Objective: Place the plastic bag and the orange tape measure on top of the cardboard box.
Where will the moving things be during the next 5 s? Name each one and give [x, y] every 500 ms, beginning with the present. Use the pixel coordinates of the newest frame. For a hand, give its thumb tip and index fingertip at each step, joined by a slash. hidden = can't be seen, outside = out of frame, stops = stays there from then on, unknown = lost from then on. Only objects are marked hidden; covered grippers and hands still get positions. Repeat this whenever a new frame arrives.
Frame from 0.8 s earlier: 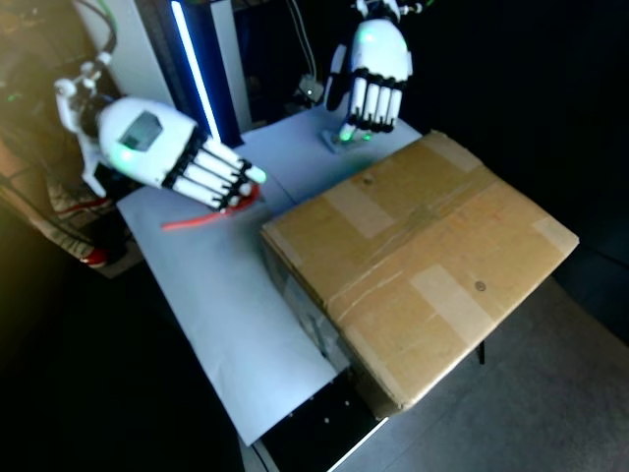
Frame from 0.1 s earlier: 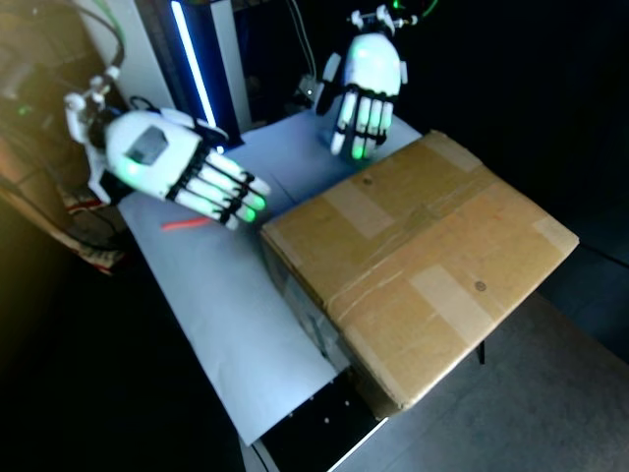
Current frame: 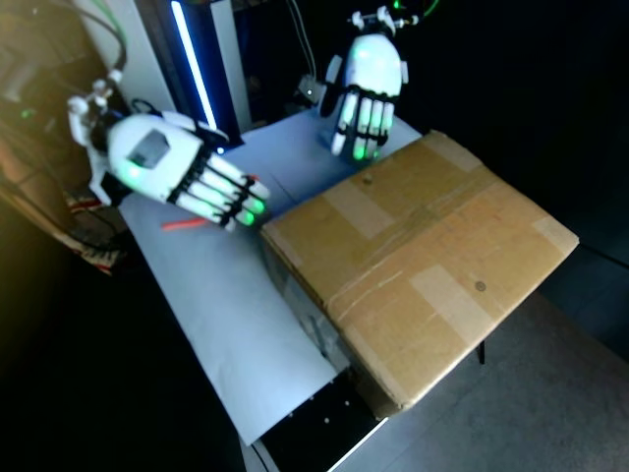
orange tape measure: [237, 192] [237, 192] [235, 190] [236, 192] [237, 198] [234, 202] [233, 195] [235, 183] [242, 160] [250, 134] [264, 118]
white plastic bag: [348, 138] [348, 138] [348, 138] [348, 138] [349, 138] hidden hidden hidden hidden [419, 73] [429, 69]
left robot hand: [227, 140]/[267, 194] [229, 154]/[269, 211] [229, 163]/[265, 220] [227, 168]/[268, 216] [227, 178]/[265, 212] [228, 187]/[264, 213] [232, 180]/[267, 206] [238, 165]/[271, 193] [252, 143]/[287, 168] [268, 120]/[306, 139] [286, 100]/[329, 117]
right robot hand: [323, 114]/[336, 153] [321, 120]/[331, 159] [322, 127]/[329, 166] [323, 129]/[329, 166] [327, 132]/[328, 164] [333, 138]/[335, 157] [341, 141]/[347, 152] [351, 141]/[358, 150] [365, 113]/[372, 125] [381, 79]/[386, 94] [399, 60]/[405, 74]

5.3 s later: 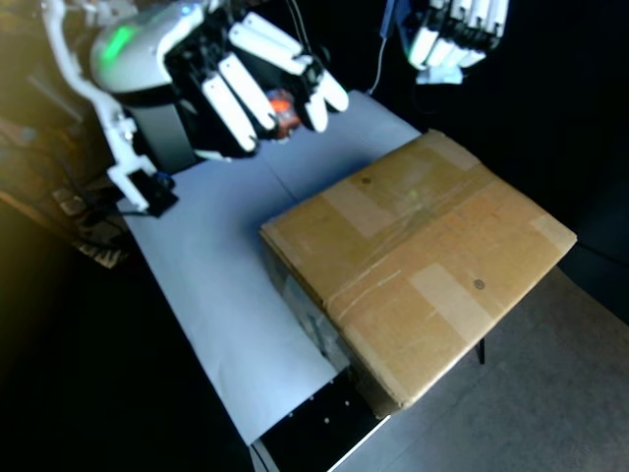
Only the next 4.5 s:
orange tape measure: [274, 113] [305, 128] [343, 165] [377, 199] [389, 219] [396, 236] [405, 256] [410, 267] stops
white plastic bag: [440, 65] [465, 74] [494, 104] [500, 172] [504, 202] stops
left robot hand: [297, 89]/[344, 106] [333, 101]/[385, 114] [374, 140]/[430, 152] [409, 174]/[464, 189] [419, 196]/[465, 214] [423, 199]/[466, 219] [429, 194]/[472, 216] [419, 174]/[465, 201] [367, 126]/[384, 183] [319, 93]/[285, 187]
right robot hand: [411, 55]/[419, 67] [436, 62]/[447, 71] [465, 88]/[478, 95] [463, 129]/[476, 140] [458, 161]/[468, 171] [451, 172]/[473, 180] [443, 171]/[486, 178] [442, 155]/[504, 151] [447, 133]/[520, 112] outside

